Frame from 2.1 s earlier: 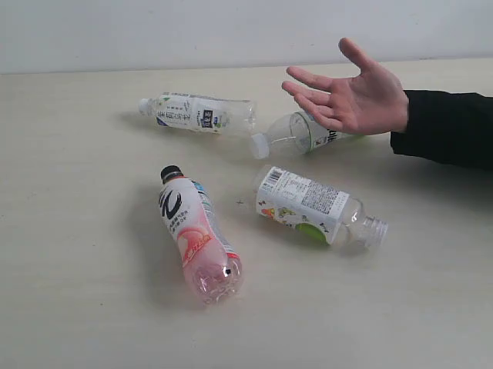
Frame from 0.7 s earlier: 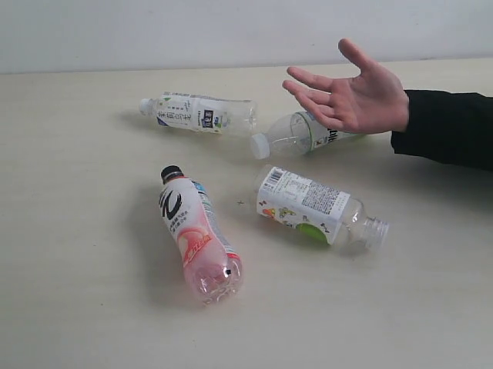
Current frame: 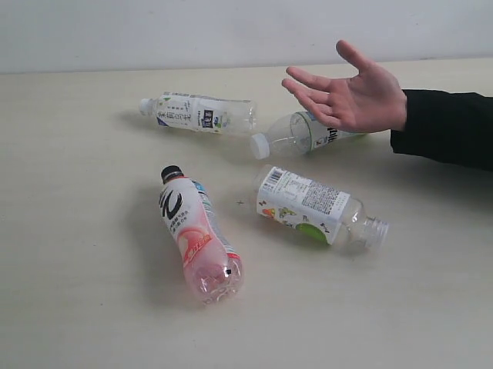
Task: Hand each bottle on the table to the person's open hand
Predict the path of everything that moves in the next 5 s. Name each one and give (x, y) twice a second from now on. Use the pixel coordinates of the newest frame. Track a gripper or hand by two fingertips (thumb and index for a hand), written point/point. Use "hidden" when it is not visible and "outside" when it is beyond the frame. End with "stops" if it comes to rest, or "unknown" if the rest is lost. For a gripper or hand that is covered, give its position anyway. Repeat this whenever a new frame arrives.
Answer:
clear bottle with butterfly label: (317, 207) (317, 207) (317, 207) (317, 207) (317, 207) (317, 207) (317, 207) (317, 207) (320, 209) (338, 171) (377, 69)
right gripper: outside outside outside outside outside (329, 204)/(332, 174) (312, 214)/(318, 182) (310, 235)/(322, 200) (306, 240)/(324, 205) (320, 198)/(339, 162) (359, 94)/(379, 51)

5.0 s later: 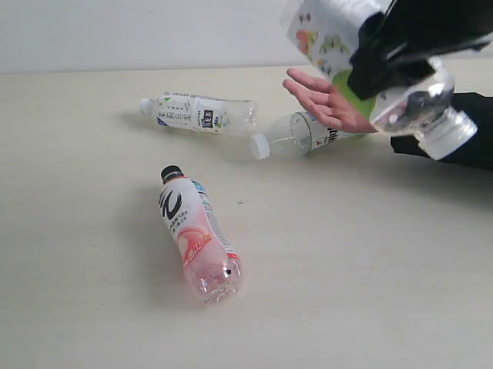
clear bottle with butterfly label: (377, 69) (373, 49) (352, 111) (356, 130) (356, 131) (356, 131) (357, 121) (359, 95) (408, 56) hidden hidden
right gripper: (359, 94)/(379, 51) (347, 59)/(384, 38) (332, 122)/(378, 104) (335, 140)/(383, 121) (332, 143)/(385, 124) (324, 146)/(389, 127) (324, 135)/(389, 115) outside outside outside outside
person's hand: (340, 46)/(288, 72) (337, 59)/(285, 84) (342, 78)/(286, 100) (349, 89)/(294, 108) (354, 89)/(296, 107) (356, 89)/(297, 107) (361, 78)/(298, 100) (367, 48)/(301, 90) (442, 26)/(362, 67) (486, 14)/(444, 54) outside

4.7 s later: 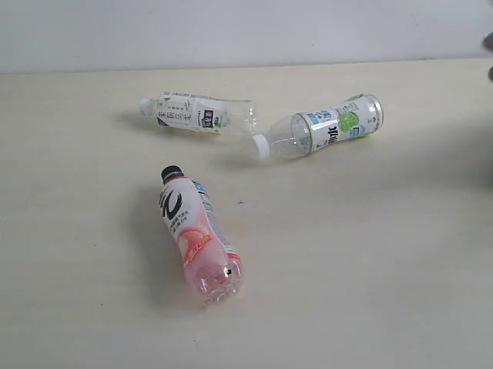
person's hand: (491, 8)/(485, 42) outside outside outside (470, 0)/(401, 0) (417, 49)/(360, 61) (349, 111)/(304, 144) (357, 101)/(298, 151) (360, 100)/(293, 157) (360, 99)/(292, 152) (358, 101)/(293, 149)

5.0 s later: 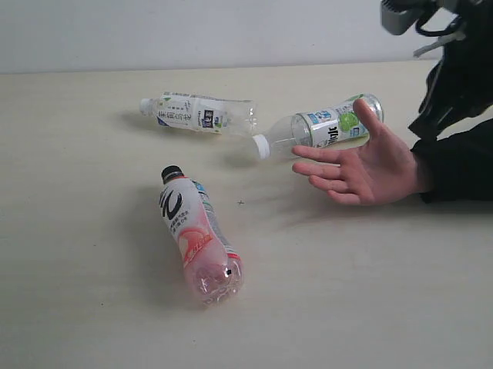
clear bottle with lime label: (320, 128) (320, 128) (320, 128) (320, 128) (320, 128) (320, 128) (316, 124) (318, 122) (331, 50) (349, 12) (352, 16)
right gripper: (422, 138)/(422, 111) (388, 111)/(373, 88) (358, 96)/(332, 77) (341, 119)/(317, 110) (333, 121)/(312, 117) (336, 126)/(317, 121) (330, 143)/(312, 126) (332, 149)/(315, 128) (328, 80)/(316, 55) (316, 14)/(344, 7) (311, 7)/(352, 0)
person's hand: (358, 101)/(293, 149) (358, 101)/(294, 148) (358, 101)/(295, 147) (359, 101)/(295, 147) (359, 101)/(295, 147) (359, 101)/(295, 147) (360, 101)/(296, 147) (360, 101)/(296, 148) (365, 99)/(295, 148) (353, 108)/(294, 150) (350, 109)/(293, 149)

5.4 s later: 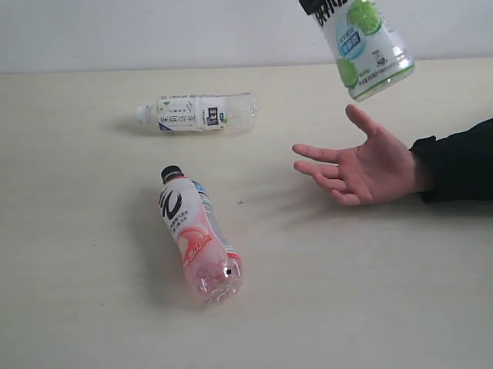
clear bottle with lime label: (350, 25) (358, 63) (366, 112) (370, 150) (369, 158) (366, 153) (363, 148) (401, 105) (439, 61) (478, 17) hidden
right gripper: (310, 13)/(354, 0) (317, 58)/(369, 35) (328, 114)/(379, 87) (336, 157)/(384, 129) (337, 165)/(383, 139) (334, 160)/(381, 134) (331, 155)/(378, 130) outside outside outside outside
person's hand: (350, 108)/(293, 148) (353, 108)/(294, 146) (355, 108)/(294, 146) (361, 110)/(295, 144) (364, 113)/(298, 141) (364, 113)/(303, 137) (364, 114)/(307, 132) (394, 76)/(336, 88) (424, 38)/(365, 44) (454, 0)/(394, 0) outside

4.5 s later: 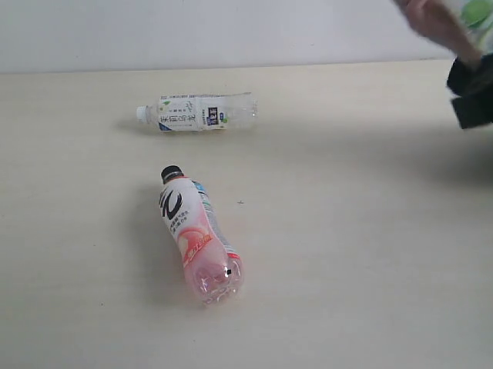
person's hand: (454, 0)/(394, 0) outside outside outside outside outside (367, 70)/(307, 109) (358, 77)/(300, 114) (344, 88)/(290, 121) stops

